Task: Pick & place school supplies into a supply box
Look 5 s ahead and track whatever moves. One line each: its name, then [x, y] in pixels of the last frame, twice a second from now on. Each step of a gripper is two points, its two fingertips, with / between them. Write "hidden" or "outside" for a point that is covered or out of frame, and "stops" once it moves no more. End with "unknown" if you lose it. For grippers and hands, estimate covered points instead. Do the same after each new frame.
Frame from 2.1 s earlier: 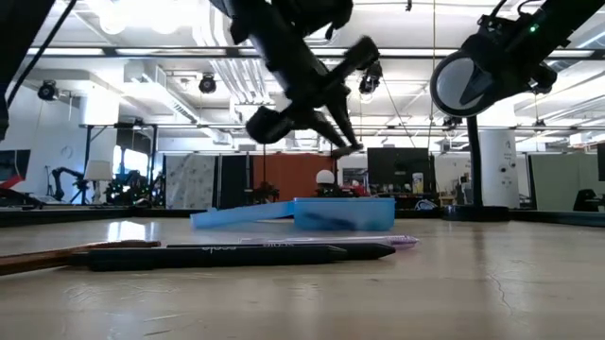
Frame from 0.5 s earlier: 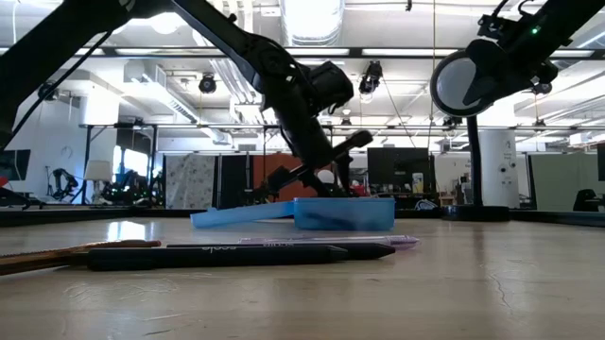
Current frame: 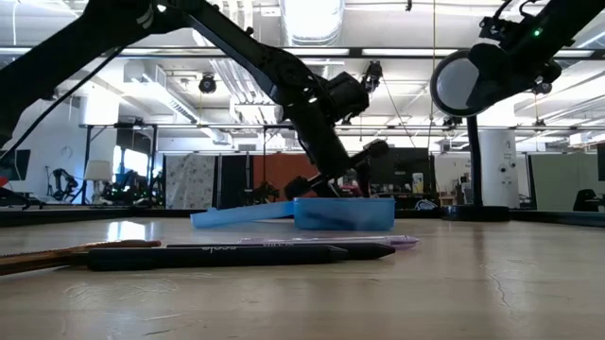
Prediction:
robot's left gripper: [353, 213]/[368, 205] [348, 204]/[352, 203] [345, 205]/[354, 202] [350, 205]/[359, 201] [352, 211]/[355, 209] [338, 201]/[340, 200] [334, 202]/[340, 200] [347, 166]/[354, 163] [307, 170]/[315, 164] [326, 176]/[337, 171] [316, 232]/[326, 232]

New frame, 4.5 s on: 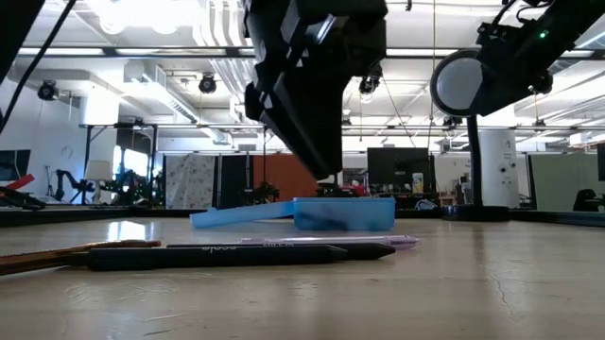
translucent purple pen: [330, 243] [330, 243] [331, 244] [331, 244] [331, 244] [331, 244] [320, 240] [329, 222] [344, 200] hidden hidden
robot's left gripper: [326, 176]/[337, 171] [316, 232]/[326, 232] [331, 211]/[344, 209] [339, 217]/[352, 214] [319, 256]/[330, 258] [309, 272]/[315, 275] [306, 269]/[307, 270] [366, 146]/[368, 145] [358, 166]/[359, 165] [351, 202]/[363, 198] [336, 143]/[351, 137]

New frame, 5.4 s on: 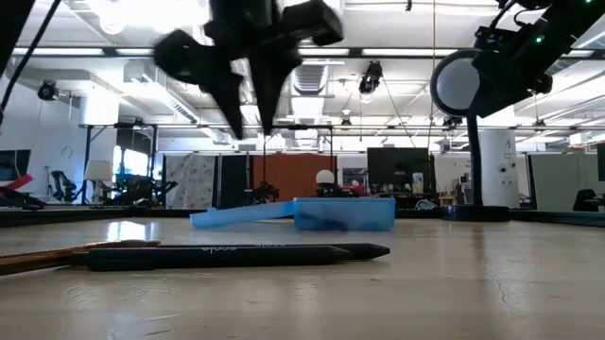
black pen with white logo: [273, 252] [273, 252] [273, 252] [273, 252] [277, 251] [298, 247] [319, 242] [333, 230] [339, 208] [345, 187] hidden
black pen with white logo: [210, 257] [210, 257] [210, 257] [210, 257] [205, 259] [183, 267] [160, 275] [147, 280] stops
robot's left gripper: [246, 140]/[268, 136] [231, 127]/[258, 118] [152, 144]/[172, 134] [129, 166]/[141, 153] [127, 167]/[134, 155] [122, 169]/[128, 158] [121, 170]/[127, 159] [126, 169]/[135, 158] [135, 168]/[147, 156] [132, 169]/[148, 156] [85, 202]/[101, 184]
robot's right gripper: [468, 117]/[479, 117] [460, 114]/[469, 117] [448, 119]/[446, 132] [445, 136]/[418, 145] [387, 219]/[360, 212] [361, 274]/[344, 258] [370, 286]/[368, 284] [407, 178]/[407, 178] [375, 175]/[375, 175] [353, 178]/[364, 186] [378, 161]/[399, 172]

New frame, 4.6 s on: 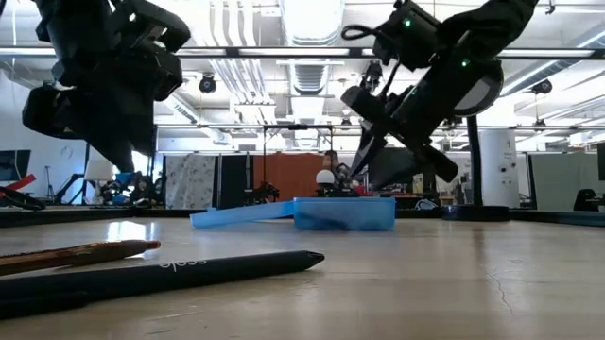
brown pen: [74, 256] [75, 256] [76, 255] [78, 255] [75, 254] [142, 243] [315, 244] [385, 252] [385, 252] [371, 251] [362, 224]
robot's left gripper: [133, 166]/[150, 152] [80, 215]/[97, 197] [79, 285]/[109, 287] [109, 208]/[139, 207] [92, 275]/[121, 279] [159, 268]/[164, 268] [341, 166]/[342, 166] [320, 162]/[320, 162] [326, 174]/[335, 163] [389, 242]/[405, 239] [357, 305]/[367, 313]
robot's right gripper: [352, 175]/[369, 187] [389, 163]/[408, 172] [396, 150]/[410, 159] [406, 131]/[418, 140] [417, 142]/[428, 148] [429, 112]/[440, 118] [457, 86]/[466, 96] [464, 90]/[475, 99] [471, 102]/[480, 110] [477, 114]/[486, 122] [482, 119]/[491, 125]

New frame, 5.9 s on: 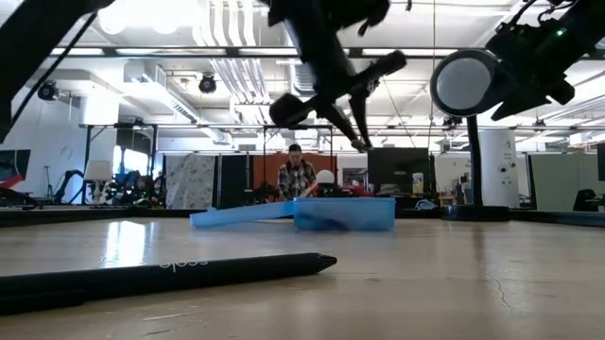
black pen with white logo: [153, 279] [153, 279] [153, 279] [153, 279] [153, 279] [153, 279] [148, 279] [145, 281] [145, 285] [158, 279] [288, 234]
robot's left gripper: [366, 145]/[366, 145] [345, 199]/[345, 198] [347, 154]/[360, 145] [293, 129]/[304, 116] [233, 122]/[249, 99] [218, 113]/[238, 68] [202, 215]/[222, 206] [182, 263]/[199, 273] [199, 301]/[216, 318] [230, 321]/[232, 322] [402, 227]/[404, 227]

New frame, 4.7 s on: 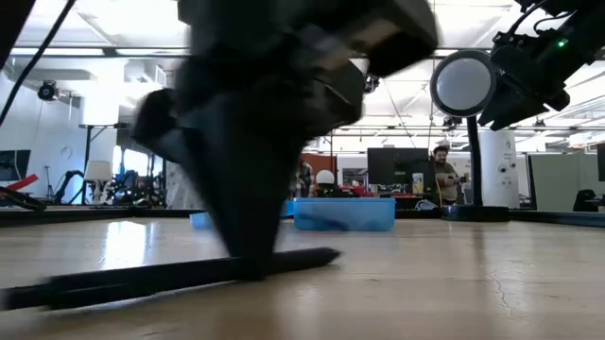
black pen with white logo: [172, 277] [366, 205] [371, 160] [367, 161] [355, 192] [345, 218] stops
robot's left gripper: [272, 298]/[274, 299] [401, 203]/[403, 202] [386, 156]/[387, 155] [355, 160]/[356, 160] [344, 193]/[345, 192] [345, 202]/[355, 196] [374, 102]/[384, 93] [393, 15]/[403, 0] [416, 15]/outside [324, 42]/[328, 26] [261, 59]/[262, 44]
robot's right gripper: [480, 124]/[491, 129] [479, 123]/[490, 127] [478, 122]/[488, 127] [478, 122]/[488, 127] [478, 122]/[488, 127] [478, 122]/[488, 127] [472, 84]/[480, 92] outside outside outside/[507, 1] [483, 56]/[469, 84]

